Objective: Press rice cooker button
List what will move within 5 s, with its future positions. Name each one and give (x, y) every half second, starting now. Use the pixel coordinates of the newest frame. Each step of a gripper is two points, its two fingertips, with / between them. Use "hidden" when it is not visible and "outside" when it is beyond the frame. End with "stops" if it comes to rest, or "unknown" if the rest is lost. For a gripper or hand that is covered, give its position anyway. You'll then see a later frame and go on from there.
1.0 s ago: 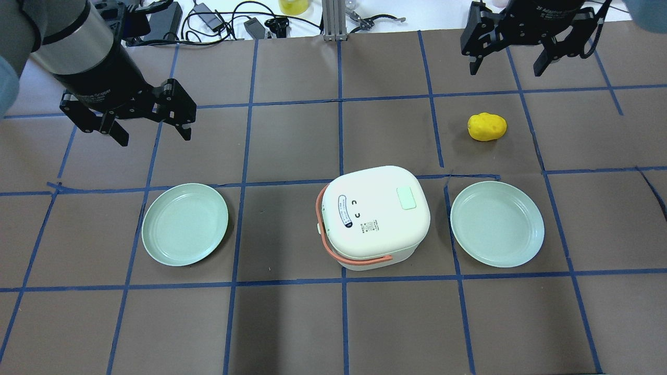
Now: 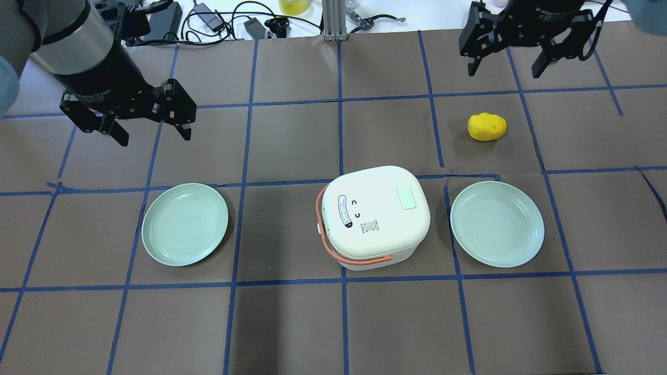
robot's right gripper: (473, 71)/(533, 73) (473, 74)/(532, 75) (473, 76)/(532, 77) (472, 76)/(531, 77) (468, 79)/(526, 81) (446, 111)/(482, 113) (429, 162)/(429, 162) (421, 187)/(421, 187) (413, 193)/(413, 193) (408, 202)/(408, 202) (408, 207)/(408, 207)

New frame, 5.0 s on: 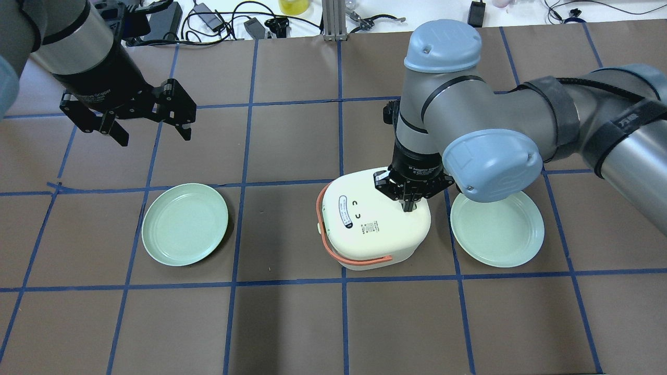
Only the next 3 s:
white rice cooker lid: (376, 213) (374, 209) (360, 197) (344, 197) (331, 197) stops
robot's right gripper: (408, 207)/(408, 207) (404, 190)/(421, 189) (423, 113)/(476, 113) (469, 53)/(533, 57) (474, 45)/(537, 43) (471, 56)/(531, 51) (470, 58)/(531, 54)

